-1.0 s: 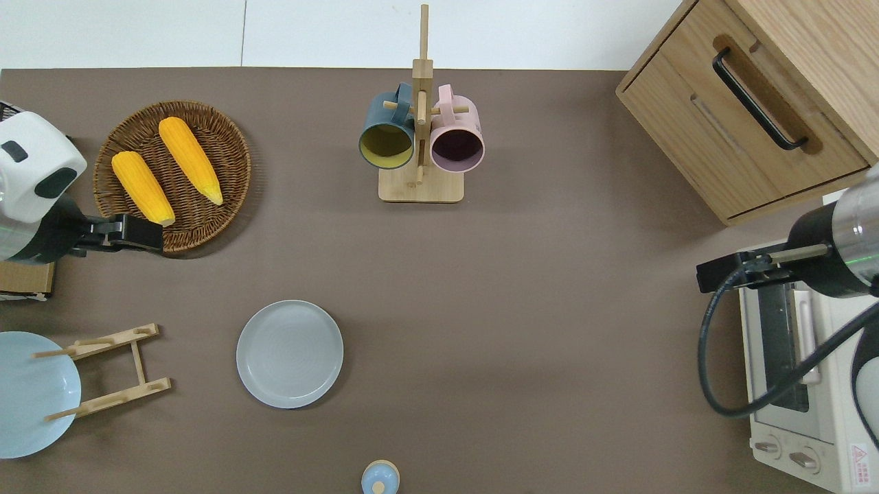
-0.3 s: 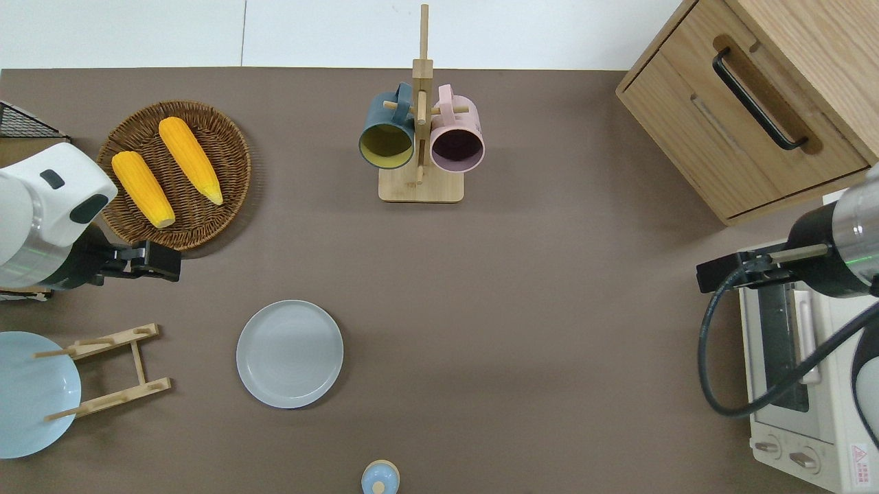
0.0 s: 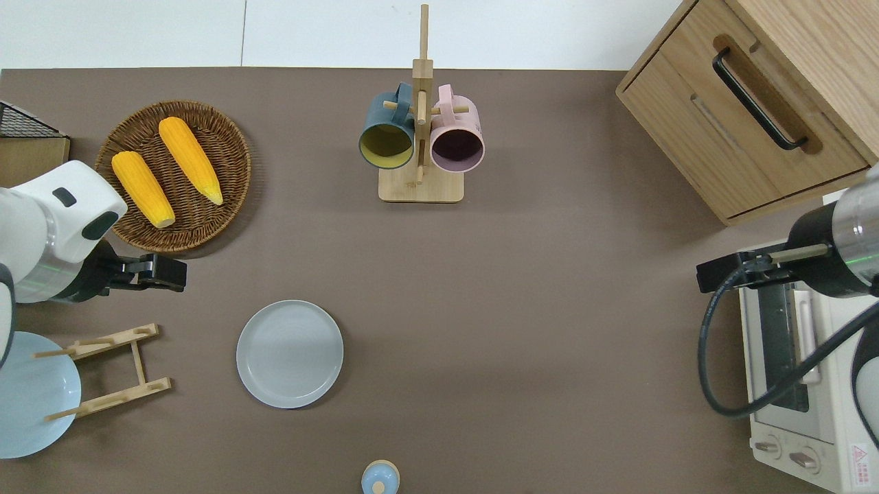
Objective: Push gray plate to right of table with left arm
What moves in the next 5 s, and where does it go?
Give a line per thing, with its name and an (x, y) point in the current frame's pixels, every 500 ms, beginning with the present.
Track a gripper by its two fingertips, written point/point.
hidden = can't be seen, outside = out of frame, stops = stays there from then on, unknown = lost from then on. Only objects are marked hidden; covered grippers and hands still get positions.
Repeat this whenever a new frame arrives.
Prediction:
gray plate: (290, 354) (290, 354) (290, 354) (290, 354) (290, 354) (290, 354) (292, 353) (293, 353) (373, 344) (465, 336) (525, 335)
robot's left gripper: (185, 289)/(117, 293) (216, 324)/(157, 328) (240, 344)/(187, 349) (256, 356)/(205, 360) (261, 353)/(213, 357) (253, 353)/(230, 355) (243, 353)/(242, 354) (268, 348)/(266, 348) (335, 348)/(333, 348) (418, 352)/(416, 352) (478, 353)/(477, 354)

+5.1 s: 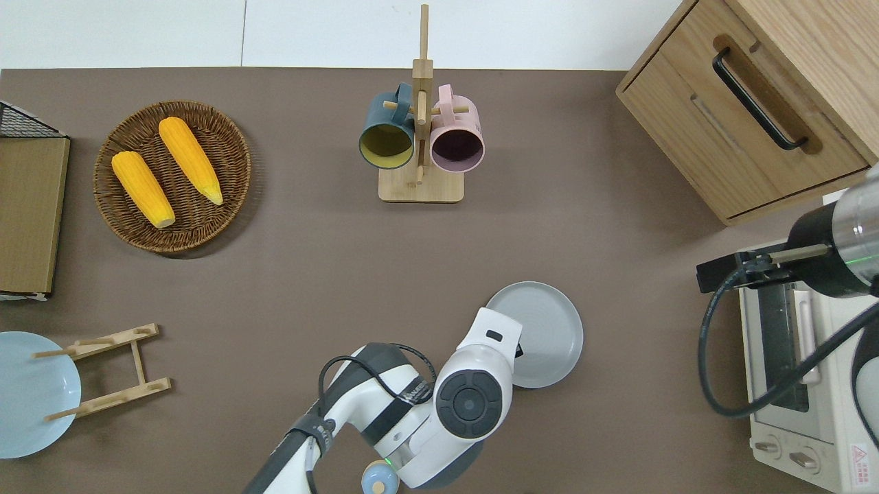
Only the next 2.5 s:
gray plate: (533, 335) (554, 328) stops
robot's left gripper: (486, 353)/(484, 353) (512, 346)/(510, 347) (520, 332)/(486, 347) (497, 311)/(453, 327) (410, 304)/(356, 315) (262, 306)/(198, 308)

